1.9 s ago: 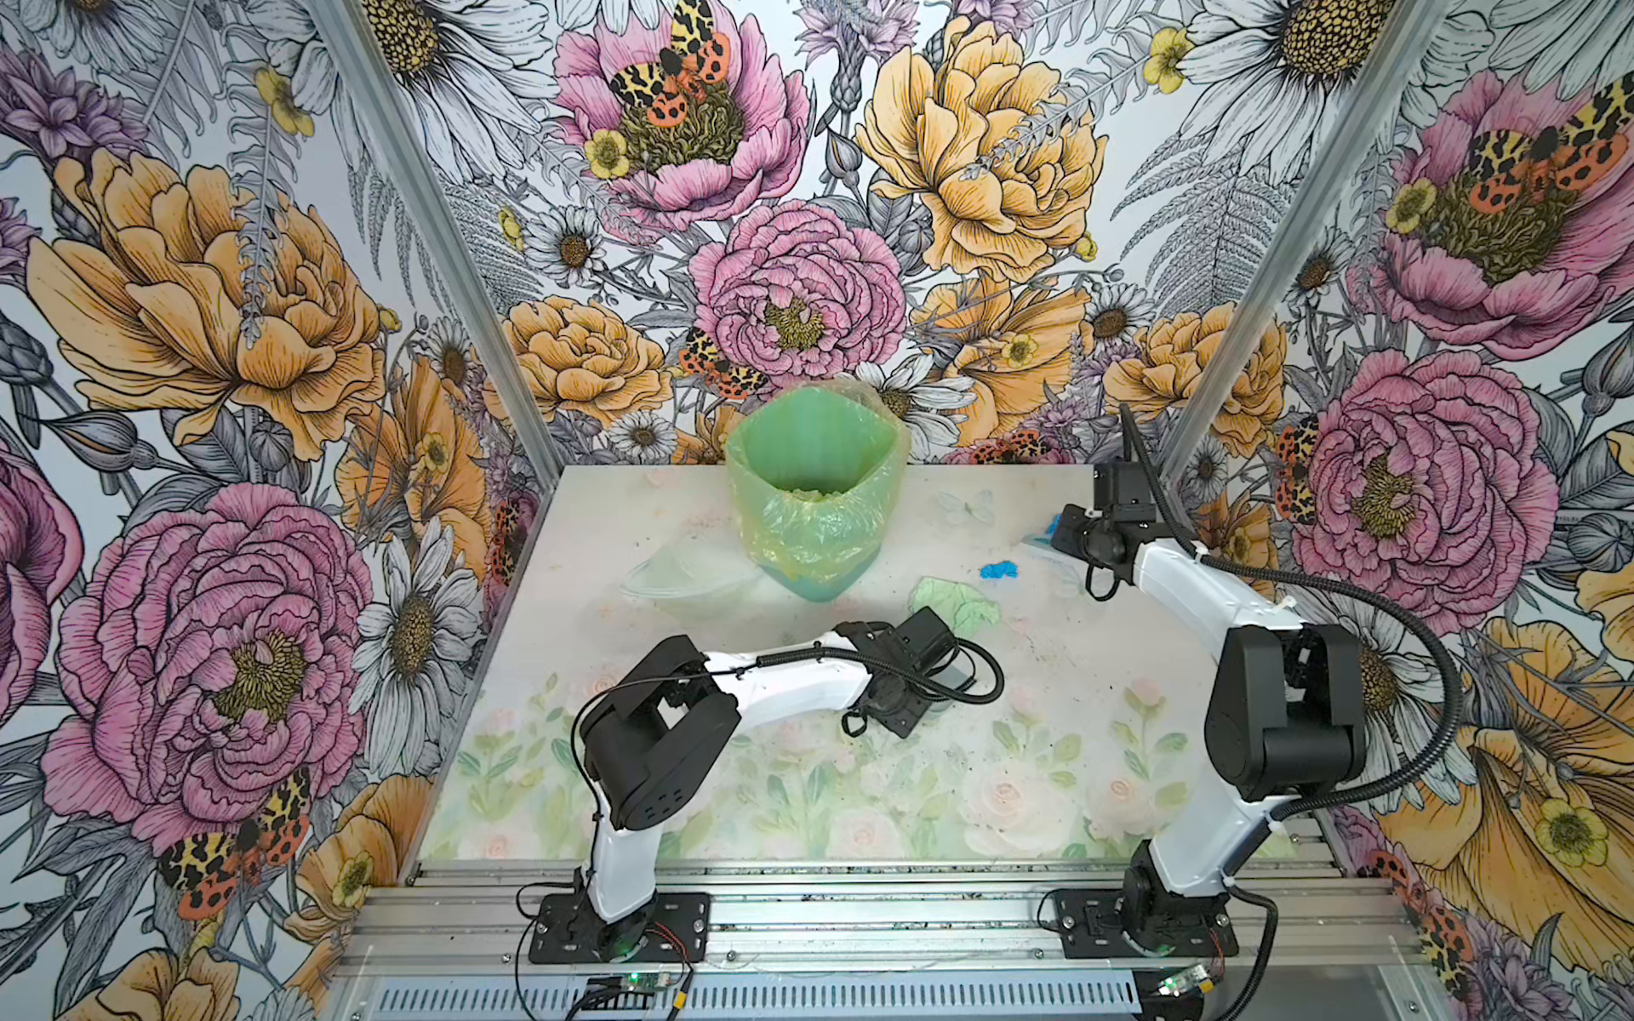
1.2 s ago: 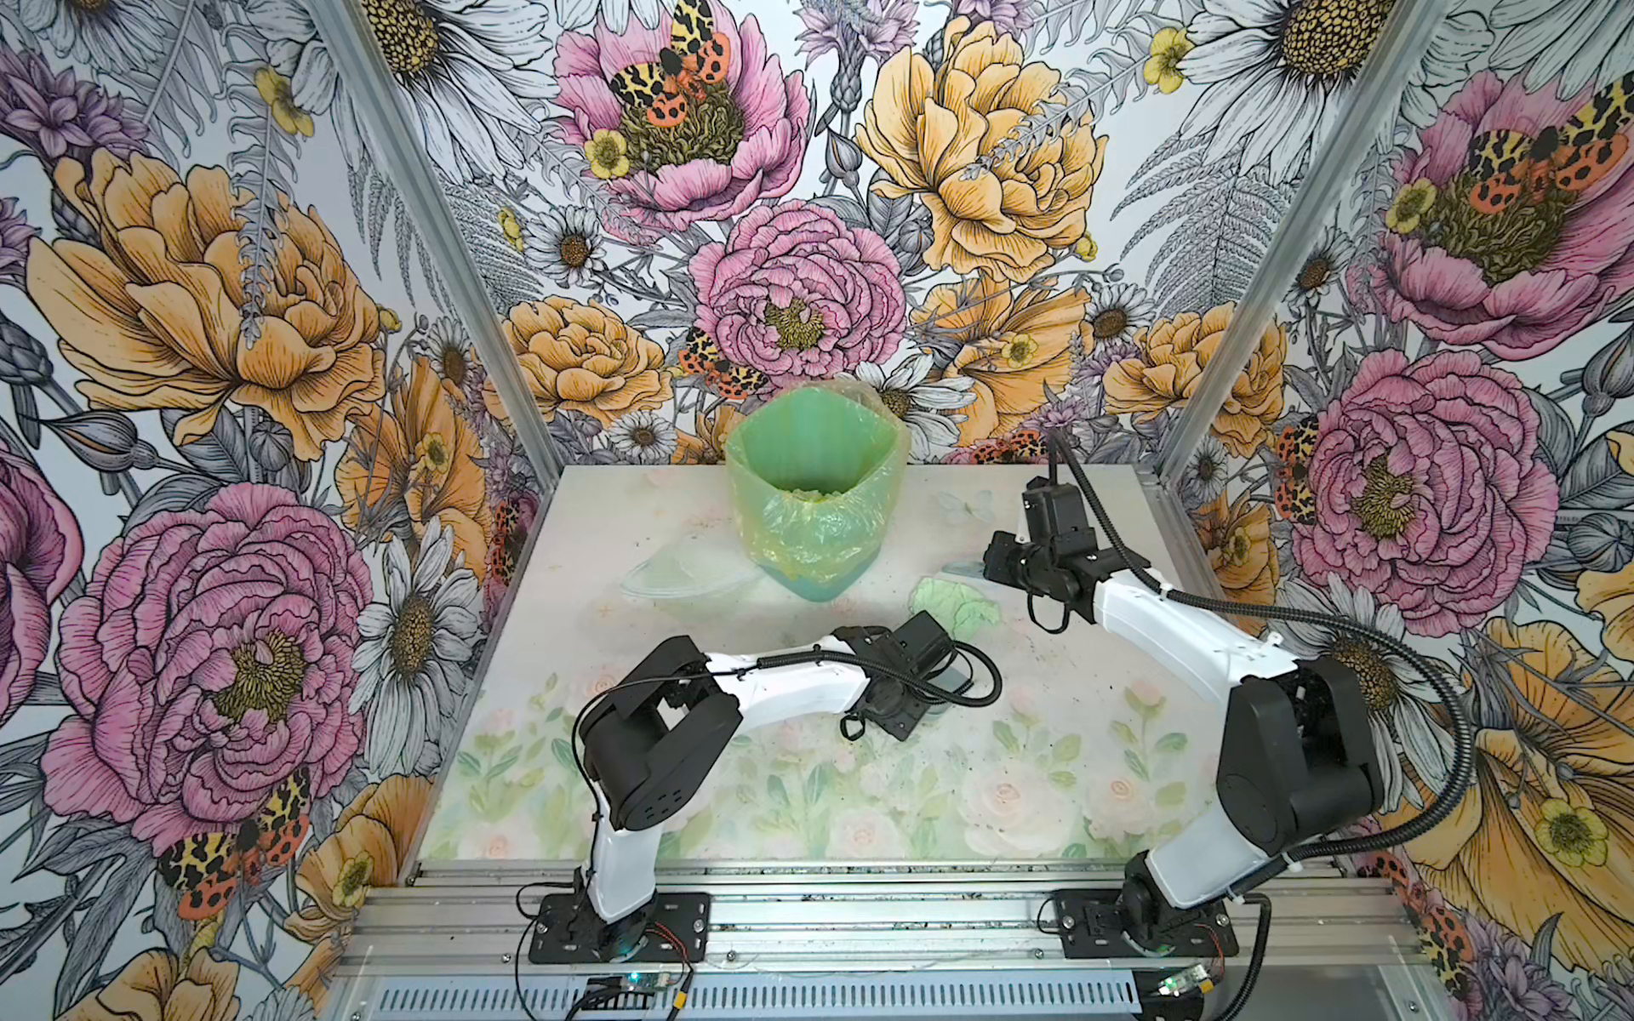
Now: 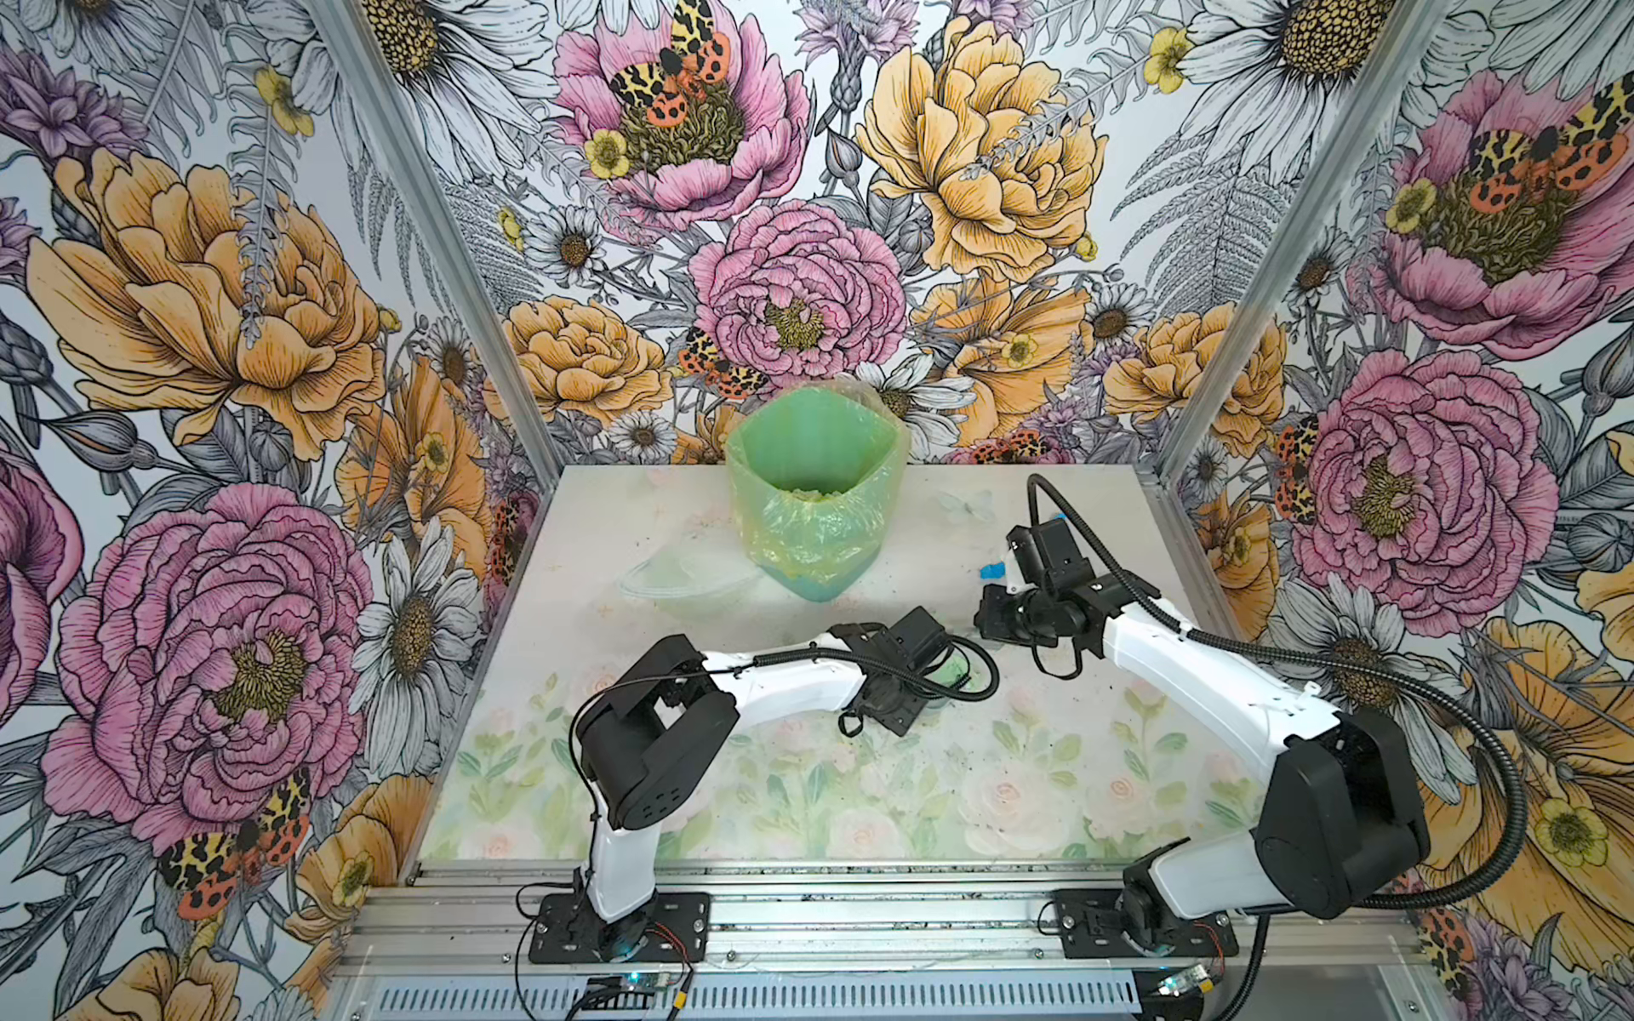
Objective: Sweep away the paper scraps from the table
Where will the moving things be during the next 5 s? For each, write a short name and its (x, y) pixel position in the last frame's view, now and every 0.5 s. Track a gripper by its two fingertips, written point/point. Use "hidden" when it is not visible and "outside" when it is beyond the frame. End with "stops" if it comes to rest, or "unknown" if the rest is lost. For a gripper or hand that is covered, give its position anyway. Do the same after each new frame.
grey-blue dustpan: (917, 664) (915, 664) (914, 664) (914, 666) (911, 669) (911, 669) (911, 669) (909, 666) (915, 635) (920, 599) (922, 541)
small hand brush: (978, 628) (975, 625) (973, 623) (973, 629) (985, 623) (973, 613) (965, 643) (978, 638) (1027, 610) (1066, 588) (1062, 595)
light green crumpled paper: (937, 659) (936, 659) (935, 659) (932, 661) (929, 664) (929, 664) (927, 666) (924, 664) (931, 625) (938, 582) (942, 521)
robot's left gripper: (889, 700)/(899, 708) (889, 700)/(900, 708) (888, 699)/(899, 707) (890, 697)/(901, 704) (886, 702)/(897, 710) (887, 701)/(898, 709) (888, 700)/(899, 707) (884, 693)/(895, 700) (883, 677)/(894, 684) (893, 638)/(905, 646) (894, 580)/(908, 588)
robot's right gripper: (980, 620)/(990, 622) (995, 580)/(1005, 582) (982, 610)/(992, 611) (976, 624)/(985, 625) (994, 607)/(1004, 608) (990, 598)/(1000, 599) (976, 633)/(986, 632) (986, 623)/(997, 622) (1062, 575)/(1073, 577) (1086, 578)/(1097, 581) (1084, 582)/(1095, 584)

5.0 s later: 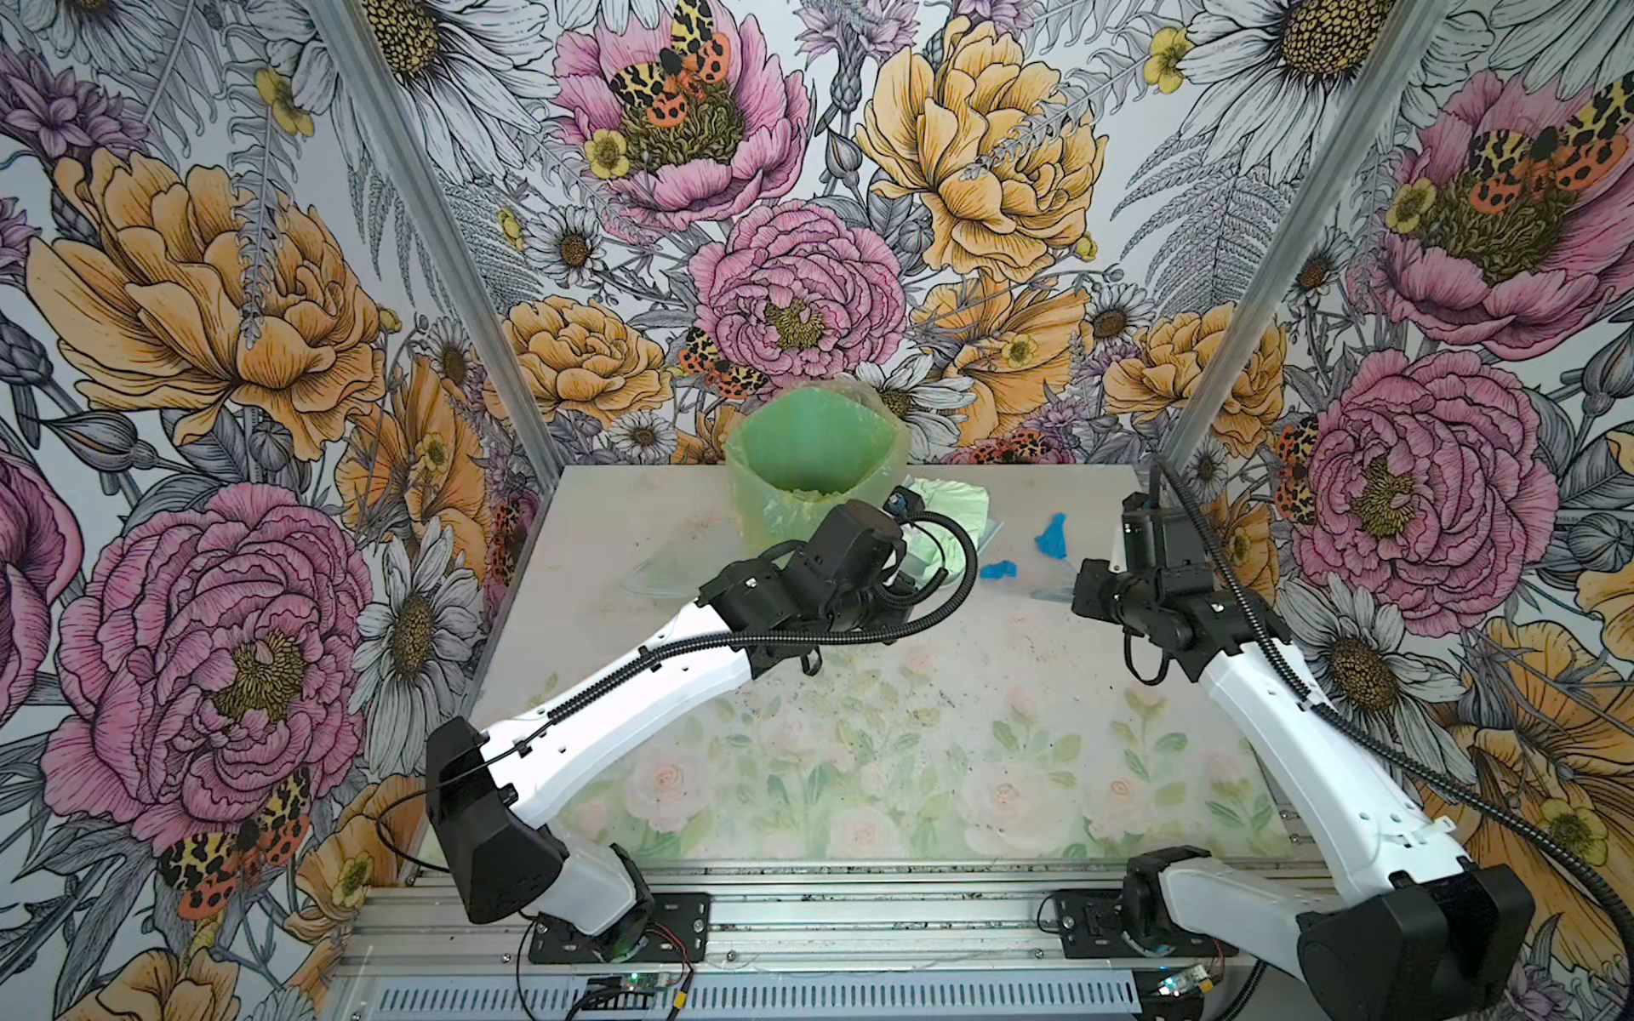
grey-blue dustpan: (922, 541) (855, 451) (851, 435) (850, 414) (858, 403) (858, 403) (843, 391) stops
light green crumpled paper: (942, 521) (871, 431) (860, 416) (853, 398) (860, 388) (860, 393) (840, 424) hidden hidden hidden hidden
robot's left gripper: (894, 580)/(908, 588) (831, 488)/(845, 491) (841, 482)/(852, 481) (843, 458)/(851, 454) (853, 448)/(859, 443) (860, 452)/(864, 445) (847, 441)/(848, 433) (846, 429)/(845, 420) (846, 445)/(846, 437) stops

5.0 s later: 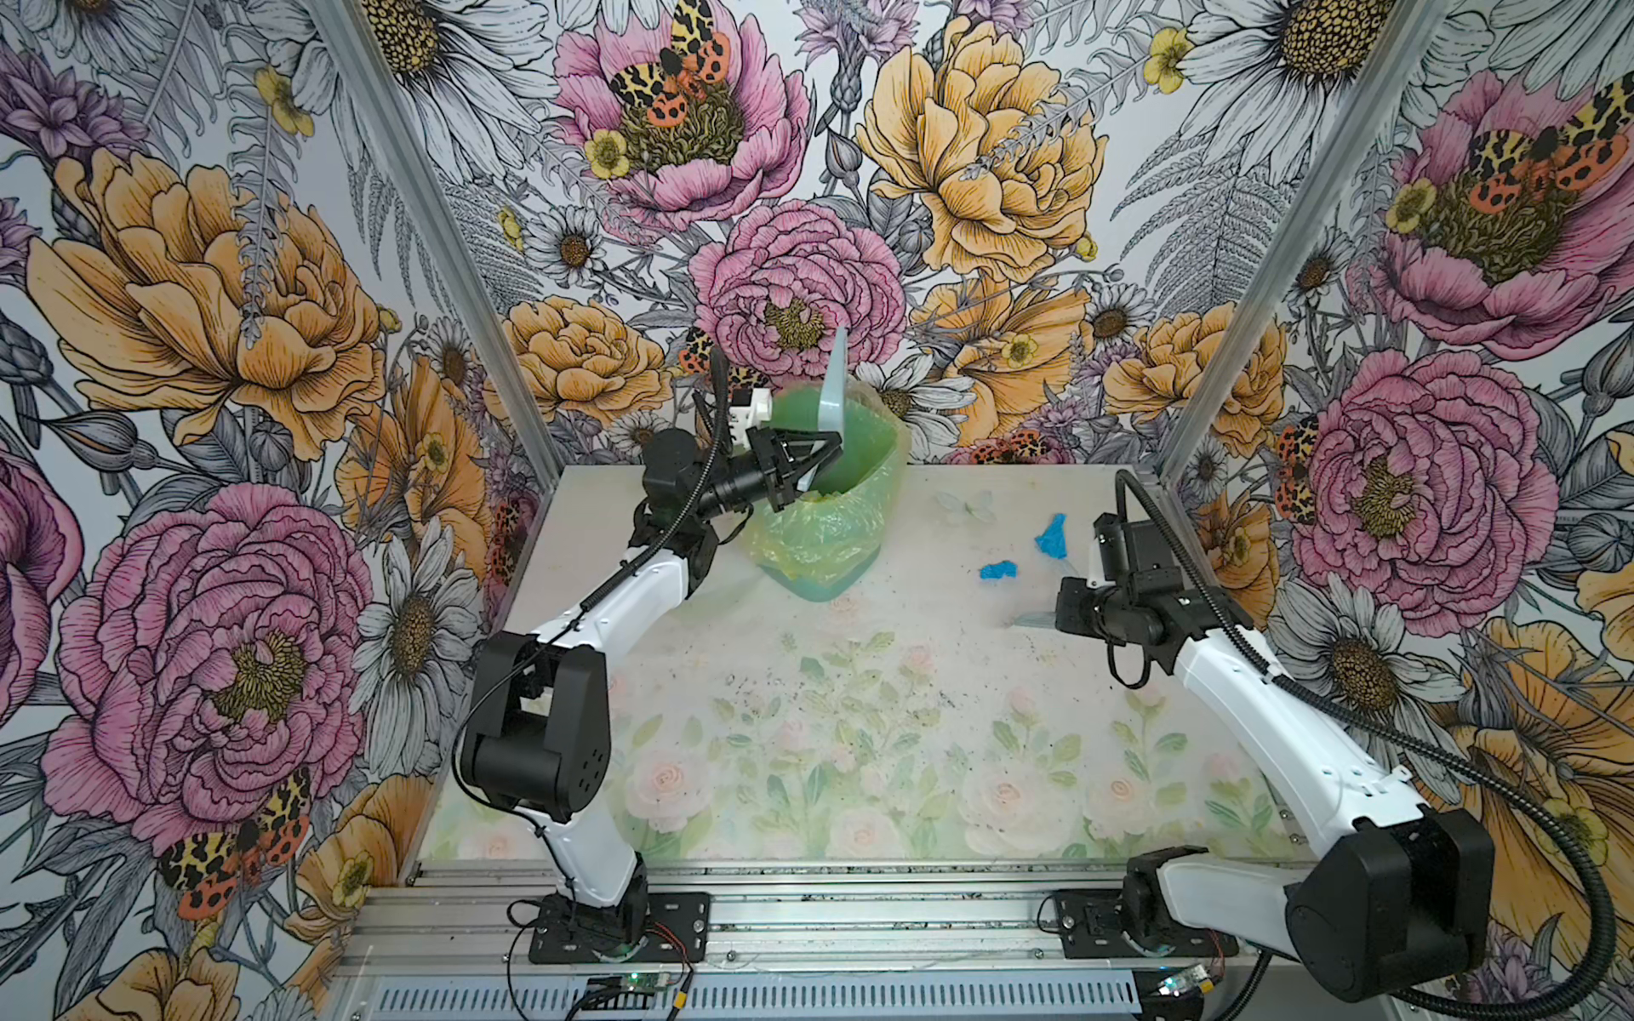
grey-blue dustpan: (830, 393) (817, 385) (819, 398) (820, 403) (824, 414) (844, 454) (909, 523) (944, 582) (938, 620) (932, 659) (931, 680)
small hand brush: (1042, 620) (1042, 620) (1042, 620) (1042, 620) (1042, 620) (1042, 616) (1051, 572) (1045, 544) (1026, 544) (1006, 544) (985, 573)
robot's left gripper: (840, 448)/(839, 440) (832, 436)/(828, 428) (830, 455)/(829, 447) (826, 447)/(825, 439) (822, 456)/(827, 450) (834, 501)/(846, 502) (888, 562)/(901, 569) (923, 641)/(935, 649) (915, 692)/(926, 699) (914, 715)/(925, 723) (914, 716)/(925, 723)
robot's right gripper: (1064, 605)/(1074, 607) (1063, 605)/(1074, 607) (1063, 605)/(1074, 607) (1061, 606)/(1072, 609) (1061, 606)/(1072, 609) (1061, 606)/(1072, 608) (1079, 554)/(1090, 557) (1077, 515)/(1088, 518) (1050, 518)/(1060, 522) (1027, 530)/(1036, 533) (1002, 560)/(1012, 562)

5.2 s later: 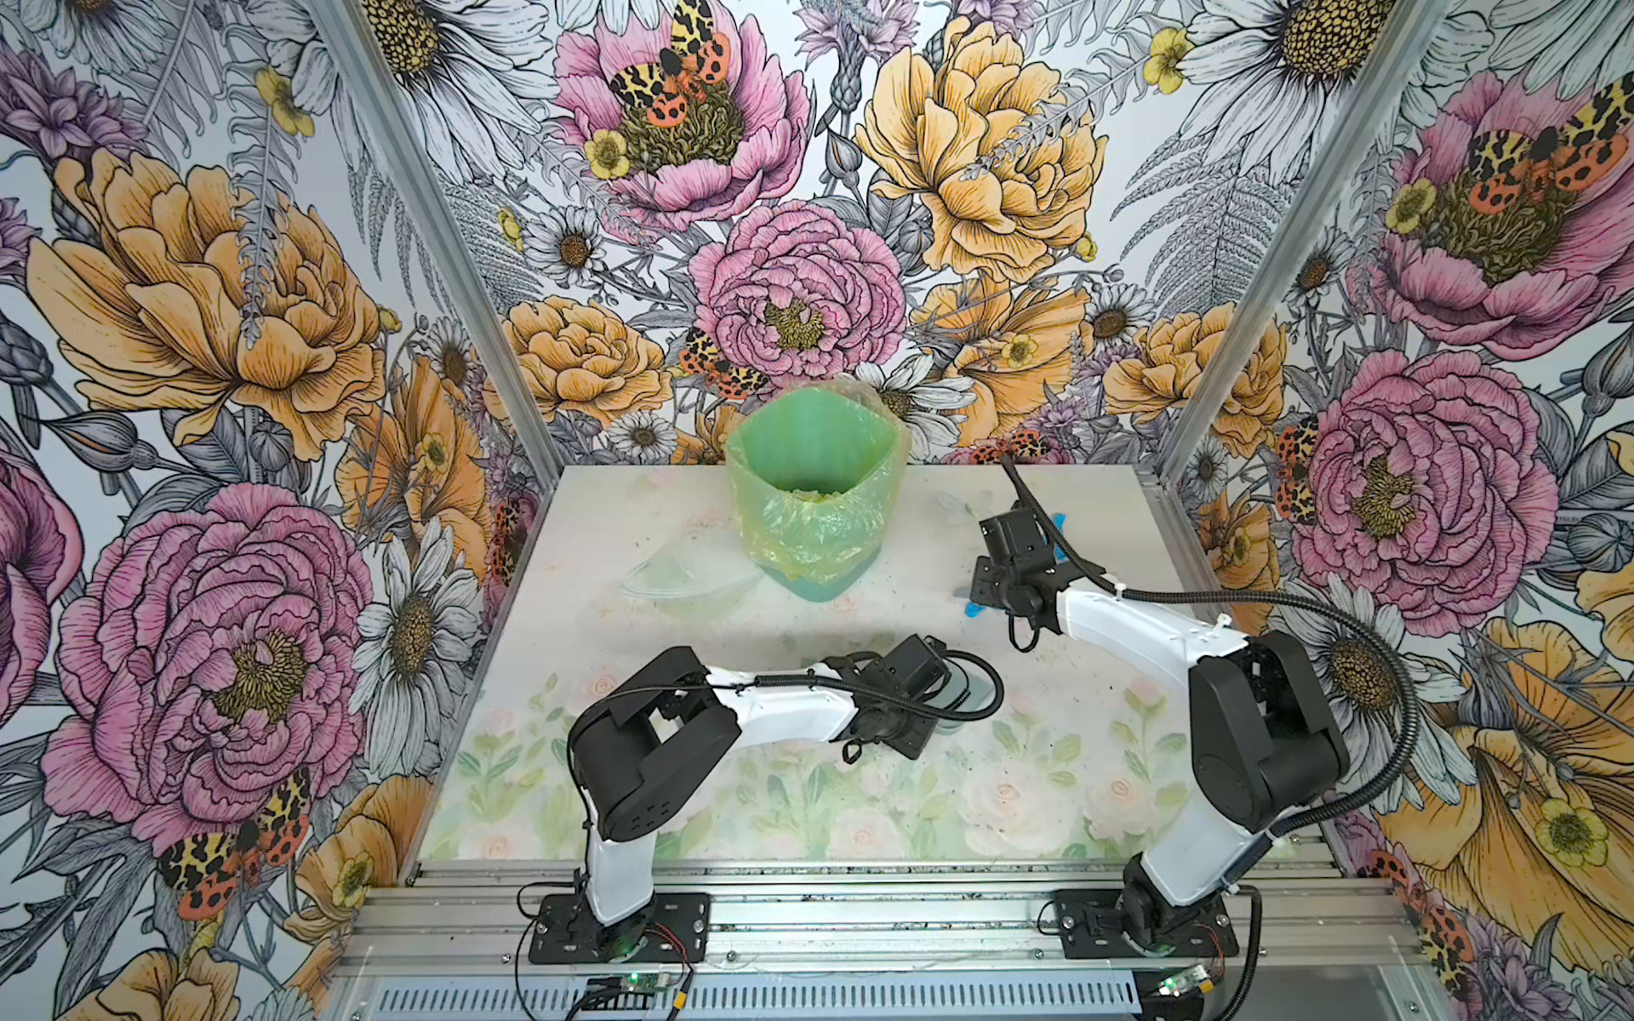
small hand brush: (975, 592) (990, 607) (1011, 610) (1006, 629) (996, 653) (1014, 651) (993, 623) (981, 646) (994, 660) (1014, 657) (1039, 622)
small blue paper scrap: (980, 605) (973, 631) (970, 643) (967, 646) (955, 656) (952, 656) (951, 656) (950, 656) hidden hidden hidden
robot's right gripper: (995, 578)/(1005, 581) (998, 615)/(1008, 618) (1032, 597)/(1042, 600) (1030, 612)/(1041, 614) (1013, 640)/(1023, 641) (1033, 631)/(1044, 632) (1010, 610)/(1020, 612) (990, 635)/(1000, 635) (992, 656)/(1002, 656) (1021, 645)/(1031, 646) (1059, 604)/(1069, 607)

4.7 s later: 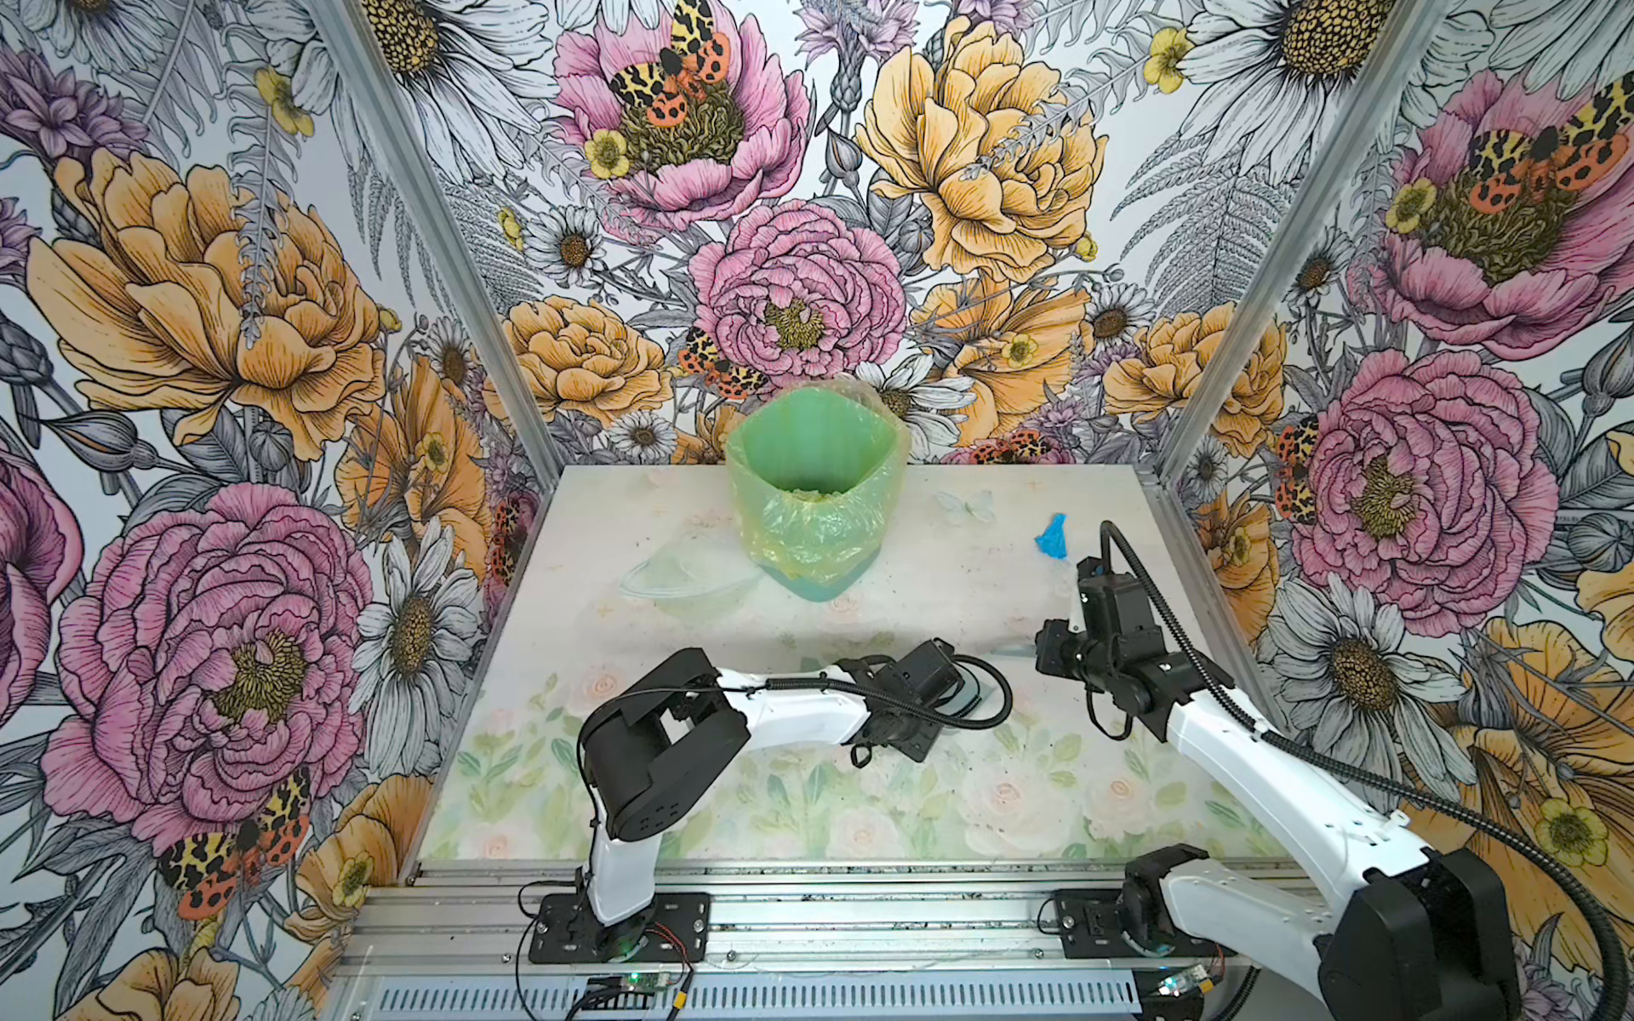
small hand brush: (1026, 651) (1047, 602) (1068, 559) (1070, 528) (1062, 525) (1037, 563) (984, 628) (1004, 623) (981, 601) (968, 599) (974, 628)
larger blue paper scrap: (1052, 536) (1052, 536) (1052, 536) (1052, 536) (1050, 538) (1025, 563) (947, 628) (947, 630) (947, 630) (946, 633) (949, 644)
robot's right gripper: (1041, 638)/(1052, 640) (1067, 591)/(1077, 594) (1097, 556)/(1107, 561) (1107, 516)/(1117, 521) (1086, 525)/(1095, 529) (1066, 555)/(1075, 559) (999, 623)/(1010, 625) (1027, 600)/(1038, 602) (992, 562)/(1002, 562) (986, 587)/(997, 587) (986, 611)/(996, 611)

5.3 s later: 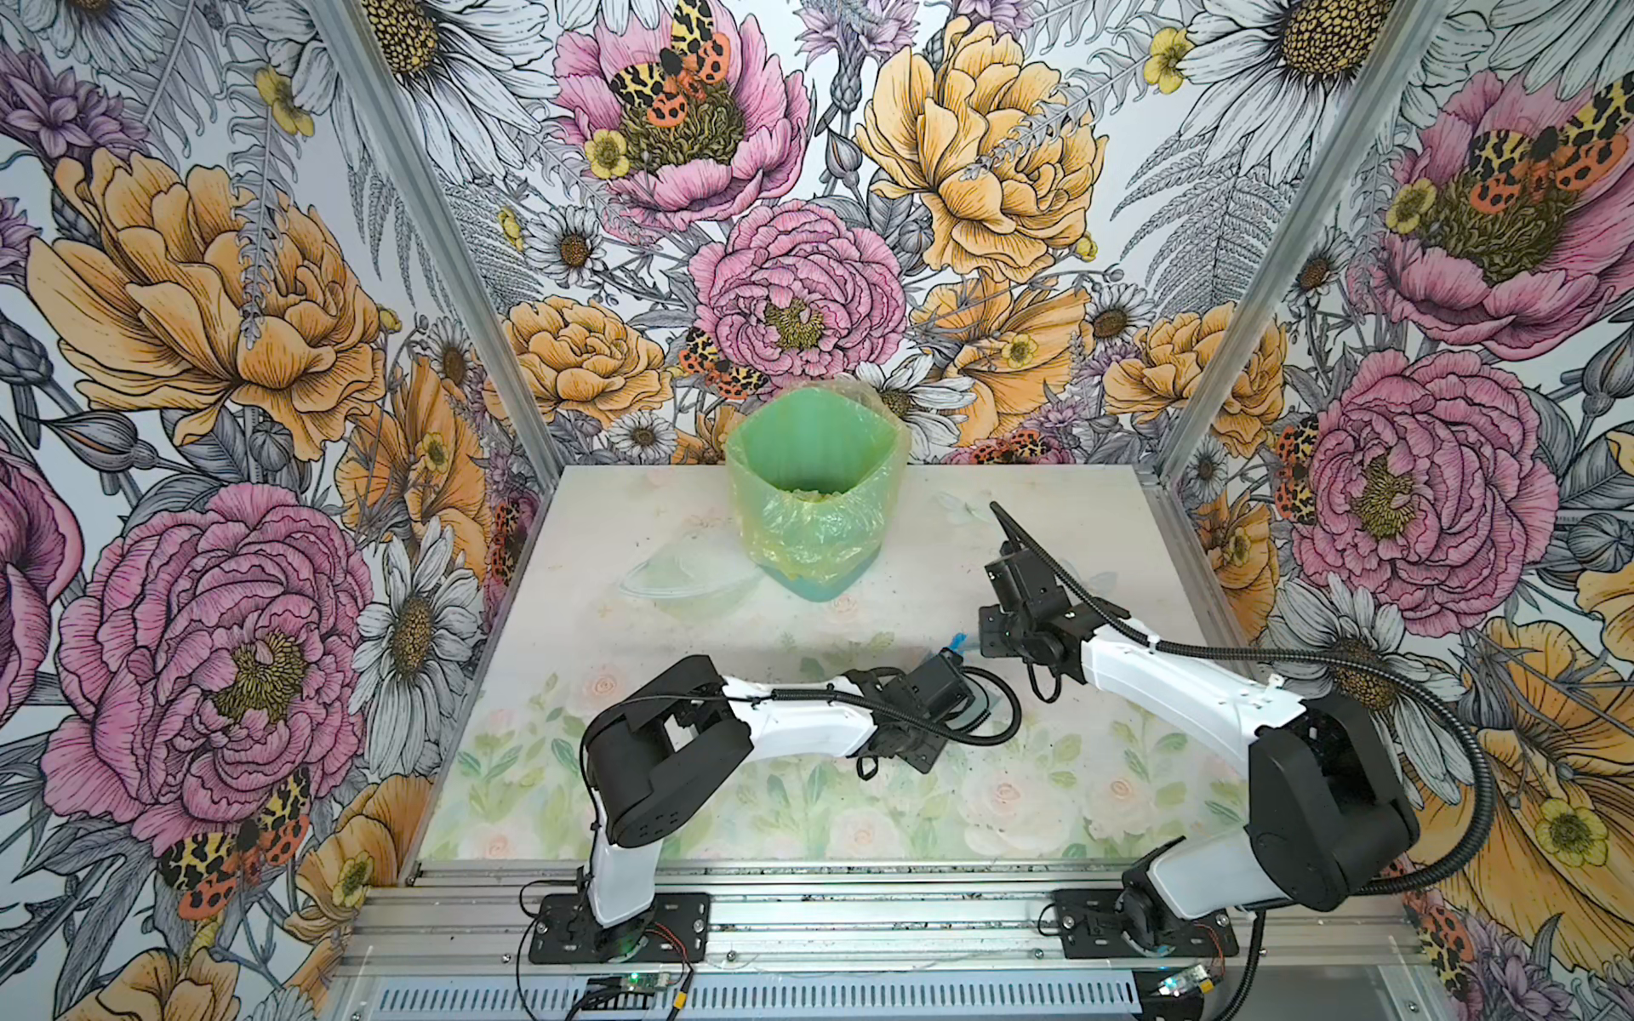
grey-blue dustpan: (952, 702) (953, 699) (955, 699) (955, 697) (954, 690) (950, 670) (945, 646) (915, 590) (878, 527) (837, 468) (799, 419)
small hand brush: (980, 643) (999, 668) (1002, 666) (1013, 660) (1048, 647) (1068, 647) (1061, 650) (1057, 654) (1054, 659) stops
small blue paper scrap: hidden hidden hidden hidden hidden (965, 642) (965, 608) (934, 556) (896, 497) hidden hidden
larger blue paper scrap: (955, 653) (960, 707) (960, 707) (960, 707) (963, 699) (966, 675) (963, 652) (934, 594) (898, 530) hidden hidden
robot's left gripper: (915, 731)/(926, 738) (916, 727)/(927, 734) (917, 726)/(928, 734) (917, 726)/(928, 734) (916, 724)/(927, 731) (915, 693)/(927, 701) (913, 667)/(925, 676) (918, 628)/(931, 636) (876, 564)/(890, 570) (796, 493)/(811, 497) (770, 459)/(784, 465)
robot's right gripper: (996, 627)/(1006, 626) (1013, 655)/(1024, 656) (1013, 654)/(1025, 654) (1019, 651)/(1030, 651) (1077, 629)/(1088, 631) (1090, 637)/(1102, 641) (1087, 639)/(1099, 643) (1078, 644)/(1089, 647) (1076, 651)/(1087, 654) stops

